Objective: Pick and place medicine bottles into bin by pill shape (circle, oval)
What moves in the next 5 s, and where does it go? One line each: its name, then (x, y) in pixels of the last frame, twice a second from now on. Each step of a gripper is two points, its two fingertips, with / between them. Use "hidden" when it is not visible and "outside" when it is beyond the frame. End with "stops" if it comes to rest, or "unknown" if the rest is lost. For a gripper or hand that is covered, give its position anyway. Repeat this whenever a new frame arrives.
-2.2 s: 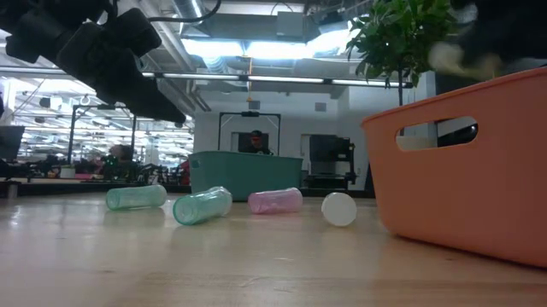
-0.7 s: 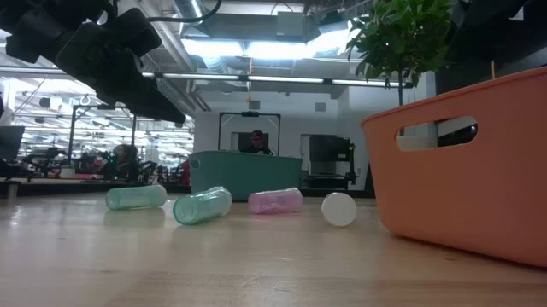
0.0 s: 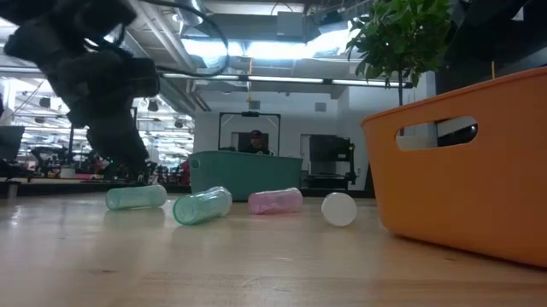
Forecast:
green translucent bottle: (136, 198) (137, 198) (174, 171) (211, 144) (248, 117) (331, 56) (391, 51) hidden hidden hidden hidden
robot's left gripper: (148, 170)/(148, 160) (146, 193)/(146, 193) (139, 203)/(132, 206) (142, 202)/(138, 203) (245, 125)/(245, 122) (333, 65)/(334, 60) (394, 59)/(399, 50) (409, 22)/outside (307, 66)/(315, 54) (193, 69)/(184, 61) (165, 72)/(151, 61)
robot's right gripper: (472, 20)/(453, 52) (473, 20)/(453, 52) (473, 20)/(454, 52) (473, 20)/(454, 52) outside/(412, 19) outside outside outside outside outside outside

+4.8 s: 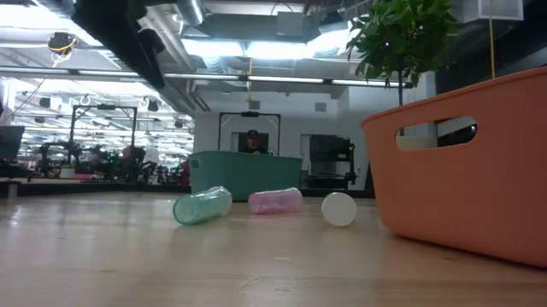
pink translucent bottle: (275, 201) (275, 201) (275, 201) (275, 201) (275, 201) (275, 201) (275, 201) (275, 201) (276, 202) (276, 202) (300, 168)
robot's left gripper: (162, 86)/(149, 76) (167, 55)/(151, 42) (162, 71)/(149, 60) (163, 67)/(149, 58) (161, 91)/(148, 86) (150, 86)/(137, 78) (151, 100)/(138, 93) (150, 102)/(138, 96) (150, 108)/(137, 103) (149, 111)/(136, 107) (148, 112)/(135, 108)
robot's right gripper: outside (316, 5)/(316, 24) (279, 89)/(278, 95) (273, 121)/(278, 126) (274, 122)/(280, 127) (277, 123)/(282, 129) (278, 124)/(281, 128) (290, 144)/(287, 145) (280, 180)/(275, 178) (281, 209)/(276, 204) (273, 201)/(272, 198)

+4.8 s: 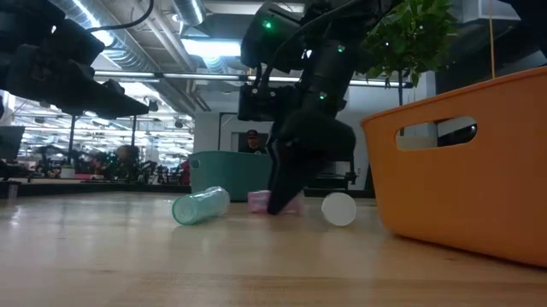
pink translucent bottle: (276, 202) (336, 116) (397, 43) (459, 19) hidden hidden hidden hidden hidden hidden hidden
robot's right gripper: (277, 207)/(274, 203) (285, 137)/(285, 135) (411, 42)/(403, 49) (467, 11)/(446, 27) (431, 10)/(404, 30) outside (235, 98)/(217, 99) (222, 189)/(202, 176) (231, 195)/(209, 187) (227, 213)/(205, 209) (224, 213)/(205, 209)

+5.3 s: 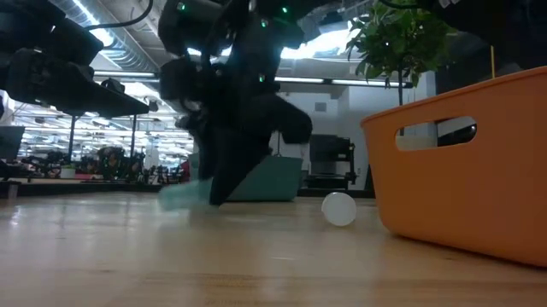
green translucent bottle: (193, 194) (276, 68) hidden hidden (503, 56) (505, 60) (508, 63) hidden hidden hidden hidden
robot's right gripper: (221, 198)/(211, 195) (331, 91)/(318, 100) outside outside outside/(523, 47) outside outside/(532, 65) (479, 64)/(451, 75) (371, 75)/(358, 82) (356, 138)/(335, 145) (356, 164)/(330, 172)

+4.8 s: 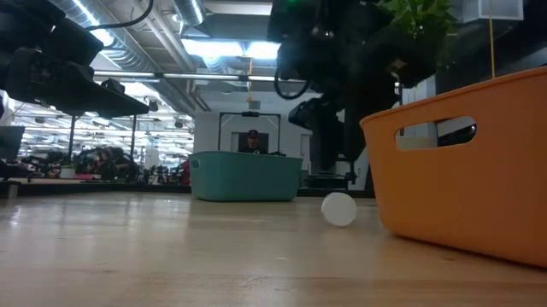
yellow bottle with white cap: (338, 209) (338, 209) (338, 209) (338, 209) (333, 209) (328, 209) (322, 209) (316, 209) (309, 209) (317, 209) (329, 209)
robot's right gripper: (355, 153)/(331, 162) (350, 168)/(323, 174) (362, 188)/(334, 193) (363, 205)/(335, 209) (358, 203)/(327, 206) (348, 194)/(317, 198) (310, 184)/(287, 188) (256, 111)/(265, 129) (286, 149)/(301, 160) (289, 184)/(307, 190) (316, 209)/(331, 210)

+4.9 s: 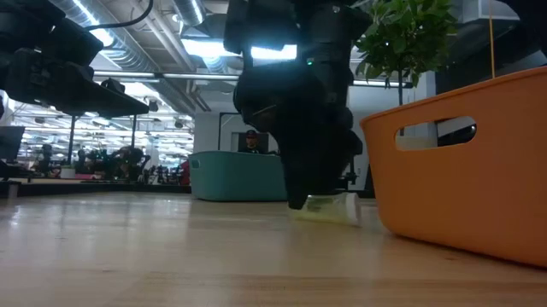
yellow bottle with white cap: (324, 209) (347, 208) (333, 173) (325, 152) hidden hidden hidden hidden hidden hidden hidden
robot's right gripper: (303, 201)/(320, 205) (319, 213)/(333, 213) (322, 209)/(329, 209) (309, 109)/(313, 111) (394, 30)/(386, 40) (484, 91)/(468, 92) (482, 107)/(467, 107) (477, 108)/(462, 108) (448, 109)/(433, 110) (446, 107)/(429, 110) (390, 2)/(378, 9)

